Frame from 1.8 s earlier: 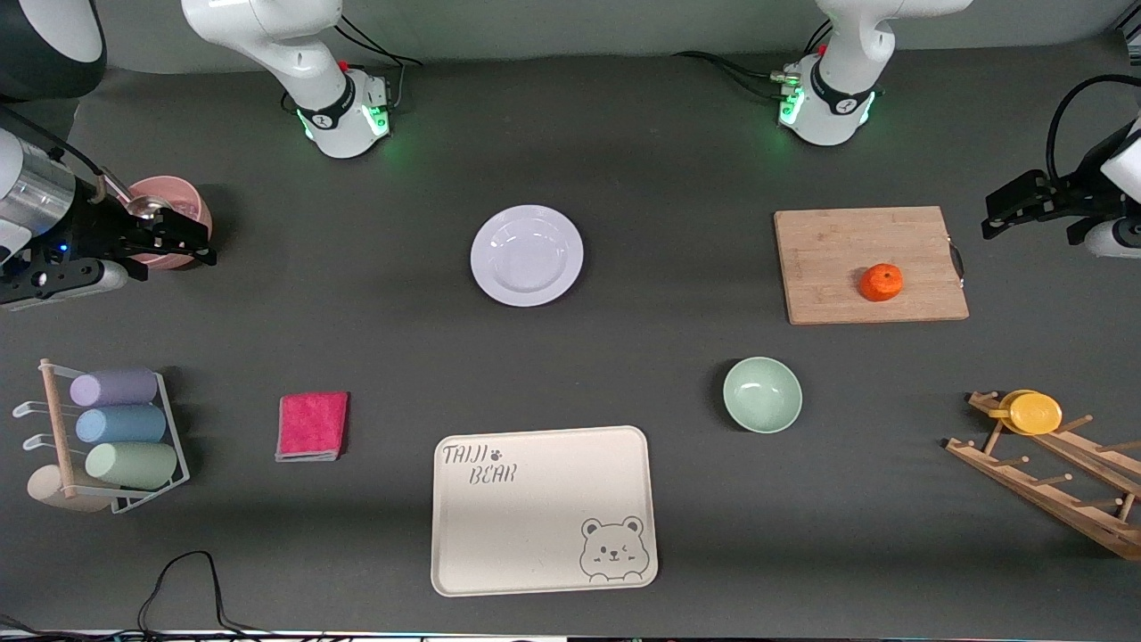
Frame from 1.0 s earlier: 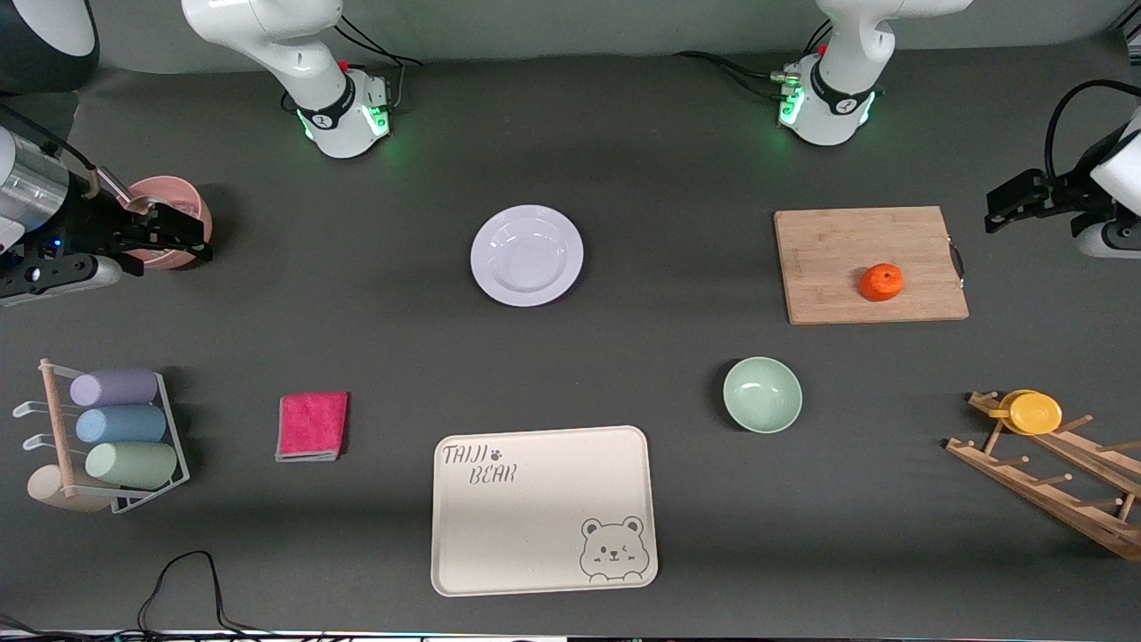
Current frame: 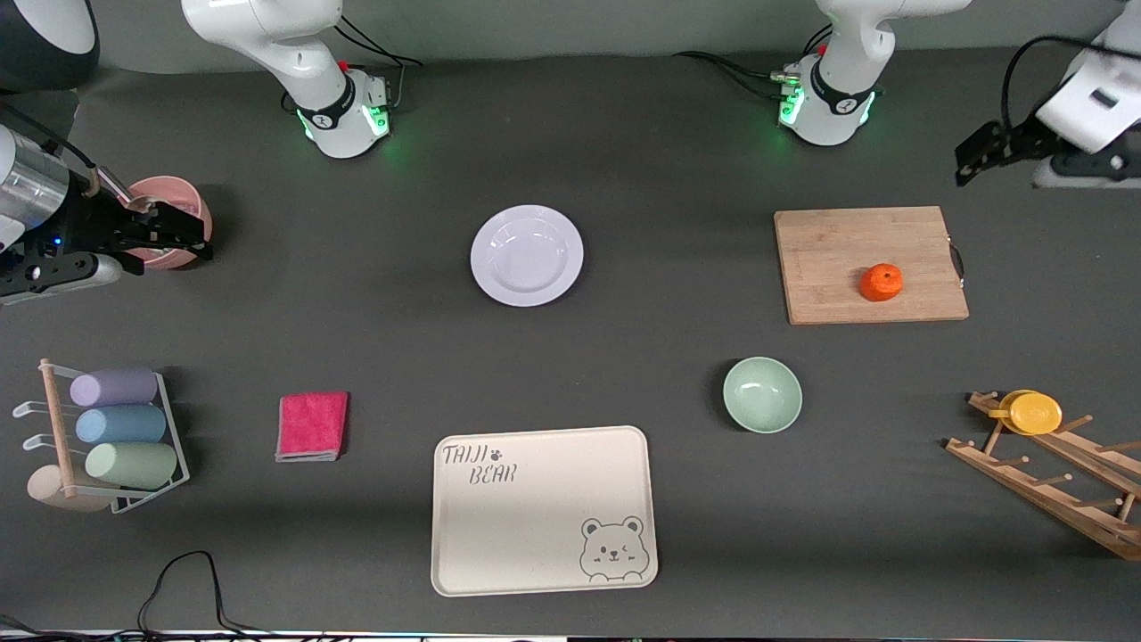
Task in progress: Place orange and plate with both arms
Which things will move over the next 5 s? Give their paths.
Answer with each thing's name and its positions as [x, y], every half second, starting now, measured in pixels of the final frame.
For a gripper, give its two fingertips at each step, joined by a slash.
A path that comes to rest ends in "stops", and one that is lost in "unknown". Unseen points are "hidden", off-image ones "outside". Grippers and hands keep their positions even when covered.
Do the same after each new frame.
orange: [881, 282] [881, 282] [879, 283] [879, 284] [894, 284] [910, 285] [932, 283] [1011, 242] [861, 229] [659, 197] [554, 196]
robot's left gripper: [963, 178]/[1032, 179] [890, 249]/[945, 251] [864, 274]/[913, 275] [853, 280]/[900, 281] [851, 278]/[895, 279] [857, 281]/[889, 282] [910, 277]/[948, 277] [977, 237]/[1025, 236] [832, 226]/[879, 221] [633, 196]/[676, 187] [530, 194]/[568, 185]
robot's right gripper: [146, 268]/[209, 254] [145, 270]/[210, 256] [155, 270]/[220, 255] [160, 267]/[224, 251] [158, 264]/[222, 249] [159, 268]/[223, 254] [160, 272]/[224, 258] [182, 278]/[243, 264] [226, 307]/[278, 294] [245, 340]/[294, 332] [266, 345]/[309, 340]

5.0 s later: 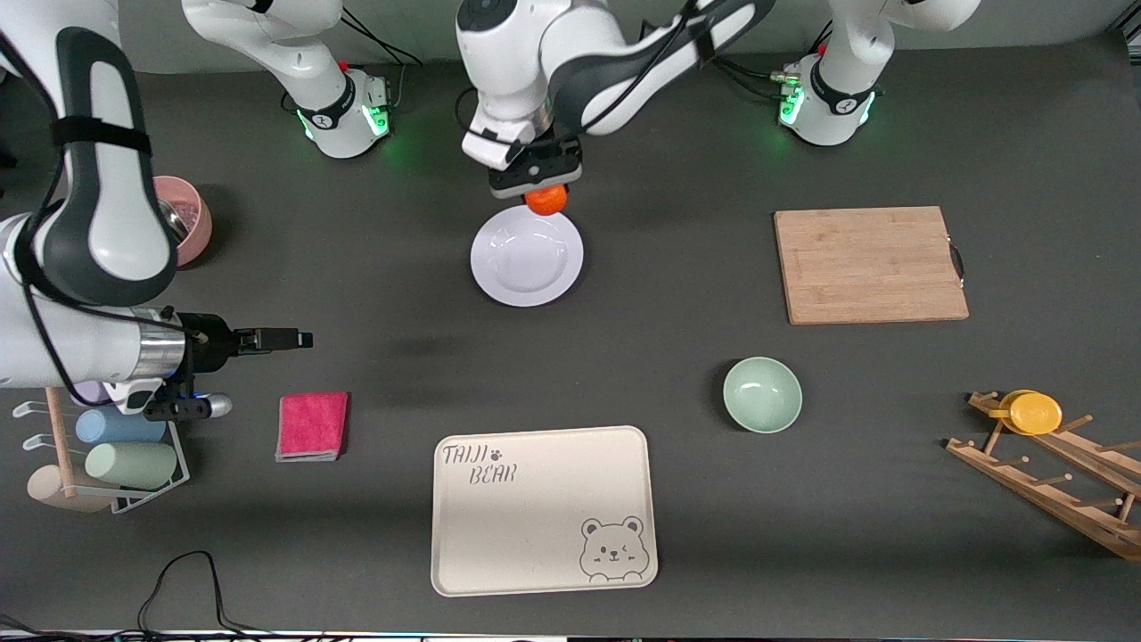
orange: [546, 196] [535, 229] [529, 247] stops
robot's left gripper: [527, 197]/[564, 187] [514, 242]/[547, 235] [513, 246]/[543, 239] [511, 248]/[541, 243] [504, 251]/[546, 243] [519, 242]/[569, 229] [667, 233]/[733, 215] [841, 265]/[911, 247] [973, 256]/[1050, 245] [1001, 254]/[1081, 251] [1001, 263]/[1083, 260]
robot's right gripper: [268, 345]/[310, 340] [279, 347]/[304, 346] [315, 351]/[328, 344] [350, 353]/[349, 341] [365, 348]/[361, 336] [382, 330]/[380, 322] [424, 298]/[423, 286] [445, 276]/[446, 256] [456, 267]/[458, 243] [476, 263]/[478, 238] [484, 261]/[487, 236]

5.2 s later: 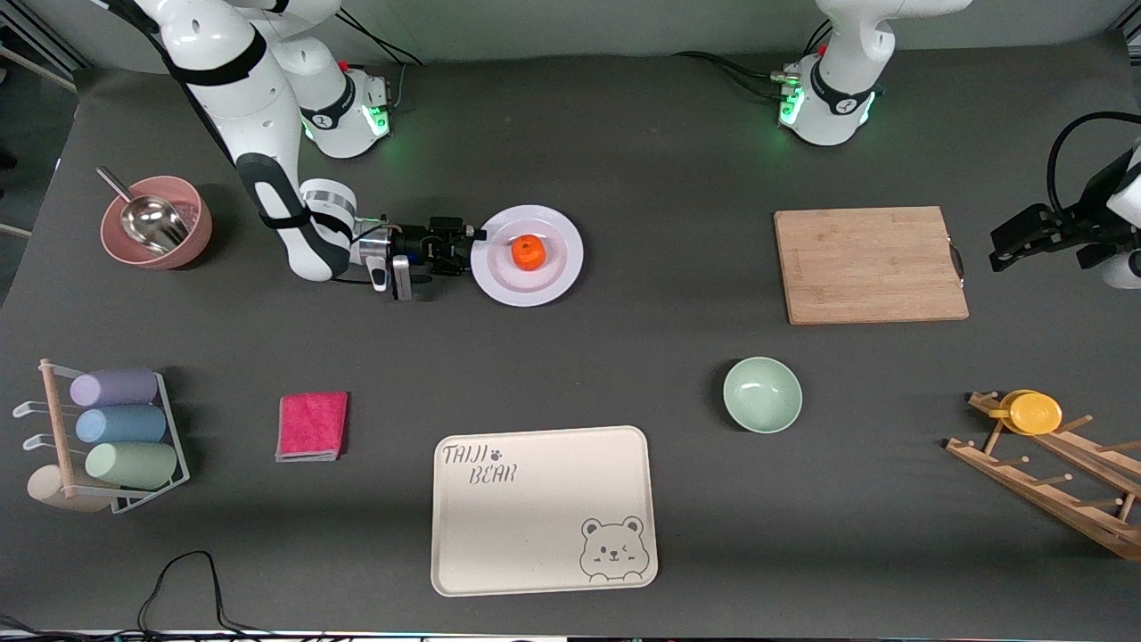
orange: [528, 251] [529, 251] [531, 238] [532, 235] [532, 236] [532, 243] [518, 293] [504, 343] [512, 400] [527, 450] [529, 478]
pale lavender plate: [526, 255] [529, 255] [531, 250] [532, 250] [532, 254] [531, 262] [517, 314] [502, 366] [509, 422] [523, 472] [524, 501]
robot's right gripper: [485, 261]/[487, 235] [490, 264]/[492, 247] [494, 258]/[494, 256] [494, 260]/[494, 259] [495, 264]/[495, 263] [491, 266]/[491, 264] [468, 292]/[468, 291] [445, 360]/[444, 359] [457, 441]/[457, 441] [476, 476]/[476, 475] [471, 516]/[471, 516]

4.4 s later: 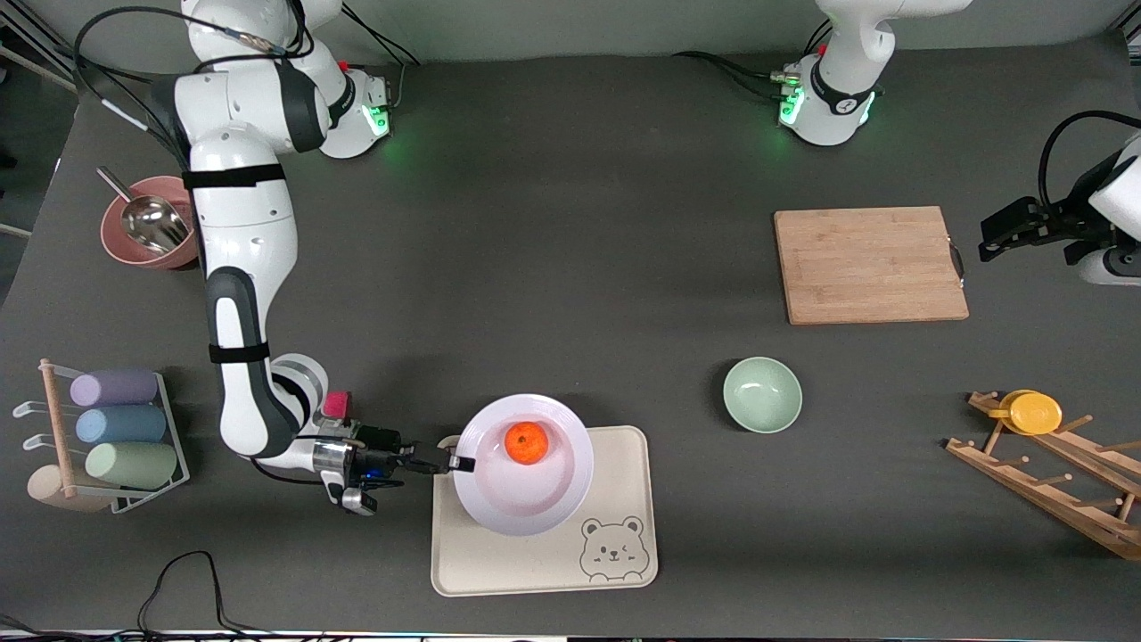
orange: [526, 442] [528, 470] [531, 498] [538, 502] [549, 504] stops
pale lavender plate: [522, 464] [524, 492] [525, 521] [533, 525] [538, 522] stops
robot's right gripper: [476, 467]/[476, 467] [464, 510]/[464, 510] [480, 519]/[480, 519] [488, 515]/[488, 515] [492, 513]/[494, 509] [482, 517]/[486, 507] [459, 526]/[470, 511] [422, 534]/[440, 515] [375, 503]/[405, 489] [278, 431]/[325, 418] [201, 363]/[254, 355]

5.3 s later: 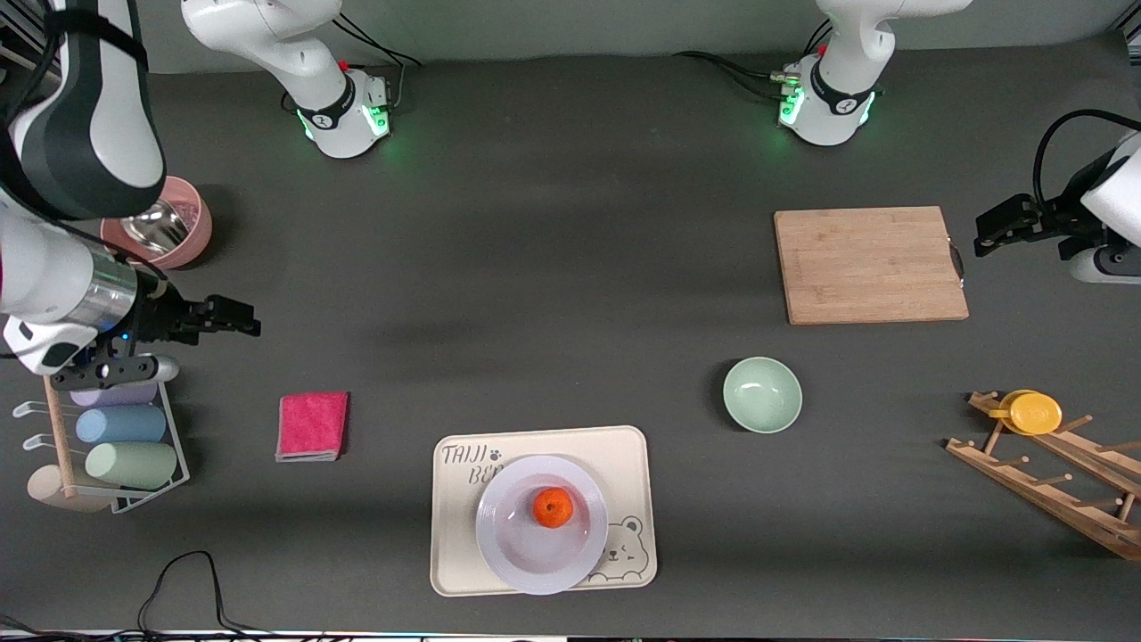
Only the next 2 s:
robot's right gripper: [199, 338]/[256, 330] [181, 314]/[240, 308] [174, 283]/[233, 274] [181, 249]/[241, 239] [178, 249]/[237, 237]

